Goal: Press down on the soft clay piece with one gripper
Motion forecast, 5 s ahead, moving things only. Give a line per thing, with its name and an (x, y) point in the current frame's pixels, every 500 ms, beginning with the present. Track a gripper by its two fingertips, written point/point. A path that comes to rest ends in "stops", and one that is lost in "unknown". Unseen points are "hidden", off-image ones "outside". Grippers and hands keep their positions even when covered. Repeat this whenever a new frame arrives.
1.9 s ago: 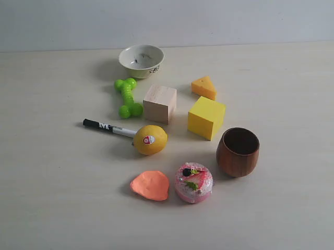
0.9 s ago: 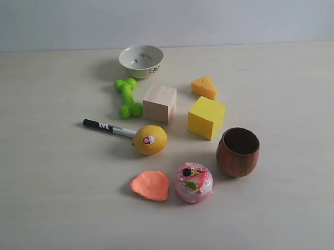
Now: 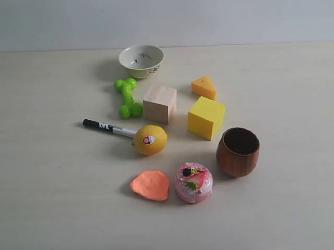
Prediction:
robot's left gripper: outside outside outside (65, 56)/(65, 57) (128, 128)/(128, 129) (157, 164)/(157, 165) (165, 150)/(166, 150) (154, 166)/(154, 167) (146, 168)/(146, 168) (149, 170)/(149, 171) (147, 167)/(147, 167)

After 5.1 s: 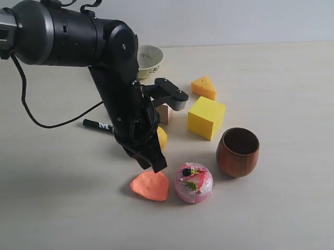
robot's left gripper: (150, 169)/(150, 169) (153, 185)/(153, 185) (153, 184)/(153, 185) (152, 188)/(153, 189) (152, 192)/(153, 193) (152, 196)/(153, 196) (152, 195)/(153, 195) (149, 190)/(157, 202) (146, 186)/(151, 194) (147, 180)/(150, 187) (151, 141)/(151, 141)

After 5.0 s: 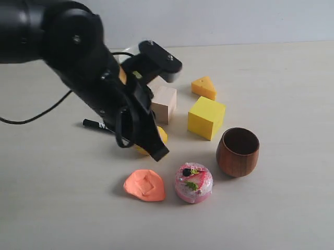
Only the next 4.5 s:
robot's left gripper: (151, 141)/(151, 141) (80, 80)/(80, 80) outside outside outside outside stops

